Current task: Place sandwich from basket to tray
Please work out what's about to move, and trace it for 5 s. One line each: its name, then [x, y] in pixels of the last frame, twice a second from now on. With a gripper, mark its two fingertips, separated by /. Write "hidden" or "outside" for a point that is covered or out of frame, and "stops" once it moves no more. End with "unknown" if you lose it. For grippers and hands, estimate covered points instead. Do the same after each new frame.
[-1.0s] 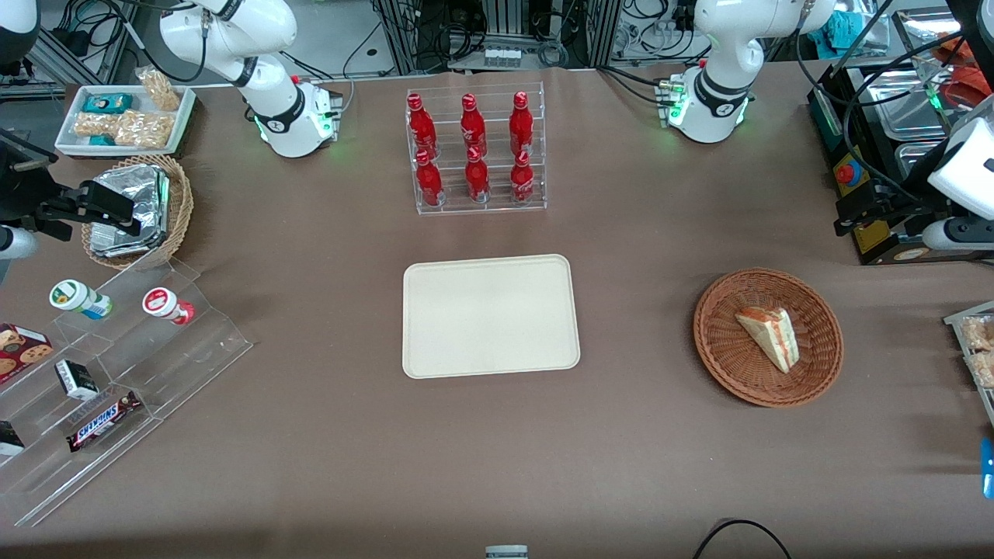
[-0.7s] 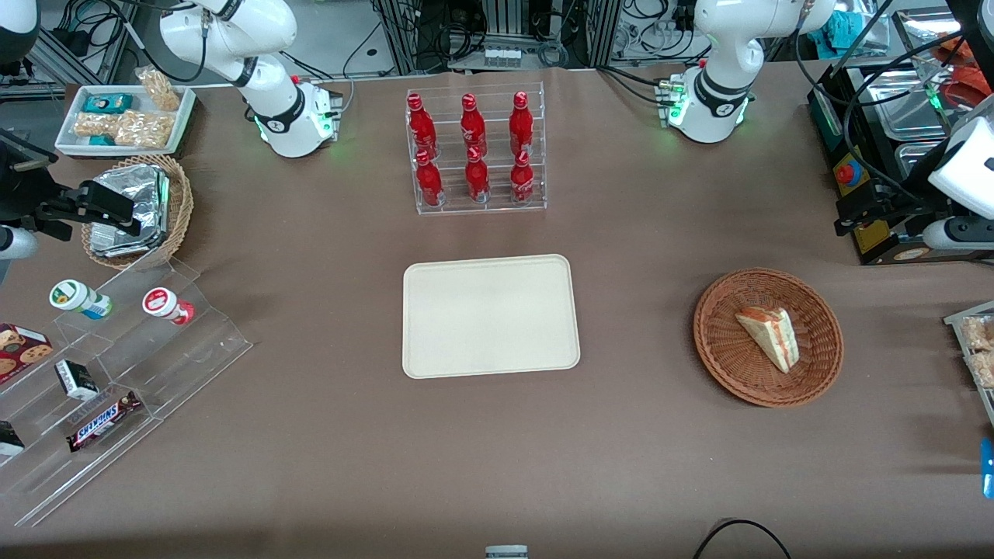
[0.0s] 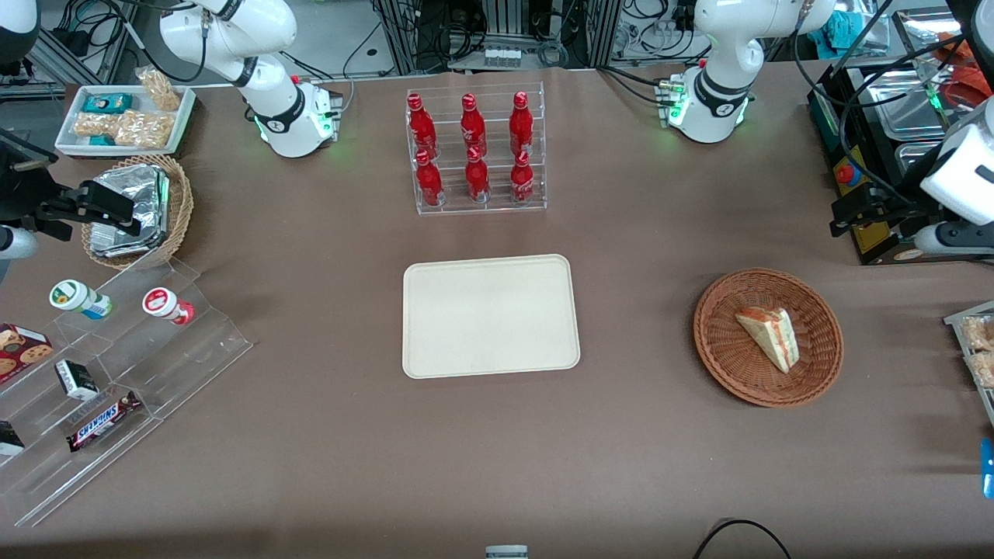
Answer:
triangular sandwich: [770, 335] [770, 335] [770, 335] [770, 335] [770, 335] [765, 329] [658, 334] [562, 328] [498, 321] [491, 318] [485, 315]
gripper: [835, 231]/[899, 231] [793, 274]/[847, 274] [772, 311]/[817, 306] [775, 335]/[801, 307] [758, 333]/[772, 315] [768, 313]/[777, 308] [658, 308]/[666, 307] [544, 302]/[551, 301] [485, 299]/[492, 298] [475, 300]/[491, 296] [463, 290]/[506, 278]

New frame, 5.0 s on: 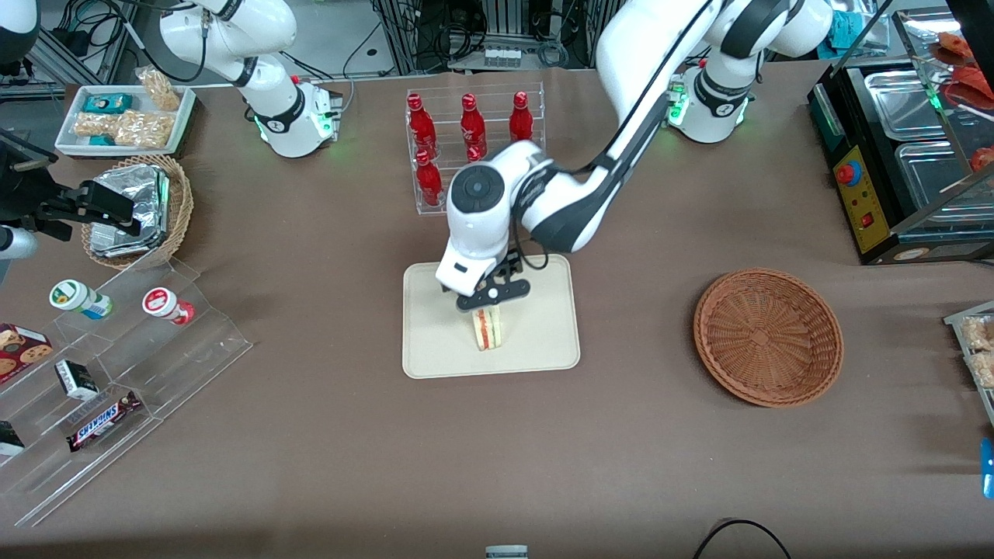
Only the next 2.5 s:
gripper: [461, 292]/[503, 280] [534, 291]/[580, 276] [644, 288]/[694, 281] [730, 252]/[785, 255] [804, 239]/[867, 245] [831, 242]/[899, 248]

